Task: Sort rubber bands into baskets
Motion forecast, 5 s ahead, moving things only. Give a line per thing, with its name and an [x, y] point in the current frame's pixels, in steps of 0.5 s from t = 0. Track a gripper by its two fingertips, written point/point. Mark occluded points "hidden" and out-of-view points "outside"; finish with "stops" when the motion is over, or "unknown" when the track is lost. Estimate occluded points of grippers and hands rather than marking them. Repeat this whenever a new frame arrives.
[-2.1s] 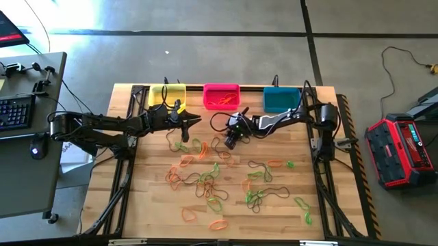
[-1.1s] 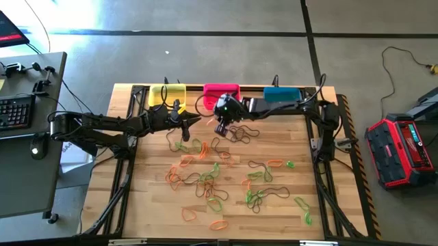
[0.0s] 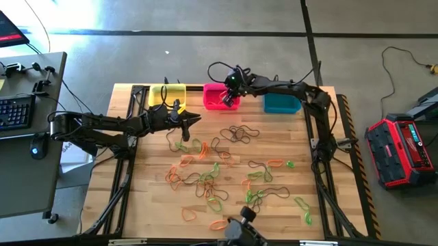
orange rubber band: [227, 159] [227, 159] [227, 159] [227, 159] [227, 159] [227, 159] [227, 143] [228, 116] [225, 96] stops
robot's right gripper: [228, 92]/[228, 92] [228, 96]/[230, 93] [219, 109]/[219, 109] [226, 149]/[227, 149] [230, 156]/[232, 152] [231, 157]/[232, 156] [229, 143]/[229, 143] [231, 112]/[231, 112] [229, 93]/[229, 93] [228, 95]/[228, 95] [228, 97]/[230, 94]

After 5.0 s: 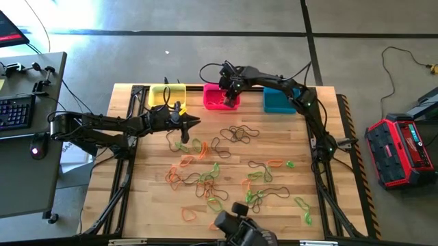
robot's left gripper: [200, 119]/[201, 122] [200, 118]/[200, 120] [200, 119]/[200, 119] [200, 118]/[200, 118] [199, 114]/[200, 114] [197, 107]/[197, 107] stops
robot's right gripper: [228, 97]/[230, 94] [230, 92]/[230, 92] [221, 93]/[221, 93] [230, 103]/[230, 103] [242, 119]/[242, 119] [240, 130]/[240, 130] [240, 132]/[240, 131] [249, 154]/[251, 147] [261, 159]/[263, 151] [271, 166]/[271, 158] [274, 168]/[274, 161]

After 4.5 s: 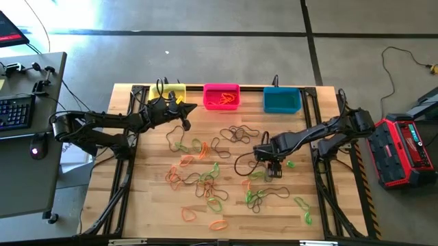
orange rubber band: [275, 163] hidden hidden hidden hidden [221, 91] hidden hidden hidden hidden hidden
robot's left gripper: [197, 105]/[197, 105] [197, 105]/[197, 105] [197, 105]/[197, 105] [200, 106]/[200, 106] [200, 105]/[200, 105] [199, 105]/[199, 105] [200, 106]/[200, 106] [199, 107]/[199, 107] [199, 111]/[199, 111] [199, 113]/[199, 113] [193, 129]/[193, 129]
robot's right gripper: [271, 166]/[271, 158] [274, 168]/[274, 161] [266, 162]/[266, 162] [236, 129]/[236, 129] [230, 97]/[230, 97] [222, 90]/[222, 90] [221, 93]/[221, 92] [217, 94]/[218, 93] [206, 100]/[206, 100] [210, 103]/[210, 103] [225, 111]/[225, 111]

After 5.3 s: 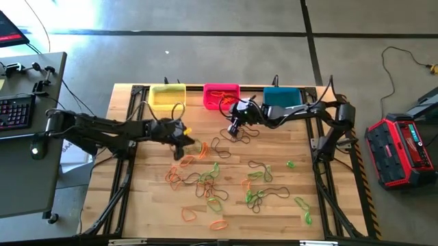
orange rubber band: [203, 151] [203, 151] [203, 151] [203, 151] [203, 151] [203, 151] [204, 149] [206, 130] [214, 96] [218, 94] [218, 97]
robot's left gripper: [195, 142]/[195, 143] [198, 153]/[199, 155] [202, 152]/[203, 155] [202, 153]/[202, 154] [201, 152]/[202, 152] [201, 155]/[202, 159] [202, 157]/[202, 158] [208, 129]/[208, 129] [214, 98]/[214, 98] [217, 96]/[218, 97] [218, 95]/[219, 99]

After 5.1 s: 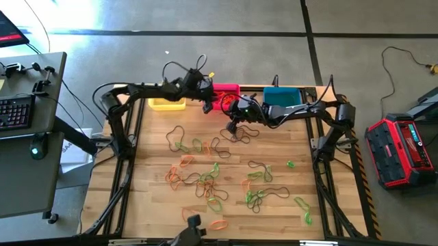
orange rubber band: [171, 175] [171, 175] [171, 175] [171, 175] [171, 175] [171, 175] [172, 173] [173, 171] [183, 155] [199, 129] [215, 103]
robot's left gripper: [217, 96]/[218, 100] [205, 113]/[206, 116] [186, 147]/[186, 150] [170, 163]/[171, 166] [168, 165]/[170, 167] [167, 167]/[168, 169] [169, 168]/[171, 171] [172, 168]/[172, 169] [184, 150]/[184, 150] [201, 119]/[201, 119] [217, 96]/[217, 96]

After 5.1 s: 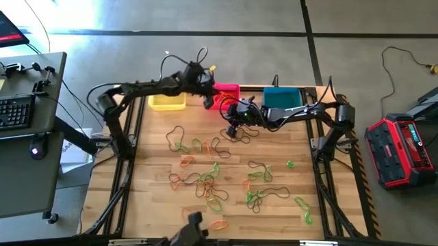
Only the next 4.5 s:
robot's left gripper: [219, 93]/[219, 93] [224, 91]/[224, 92] [225, 85]/[225, 86] [213, 92]/[213, 92] [203, 121]/[203, 121] [193, 146]/[193, 147] [183, 154]/[184, 157] stops

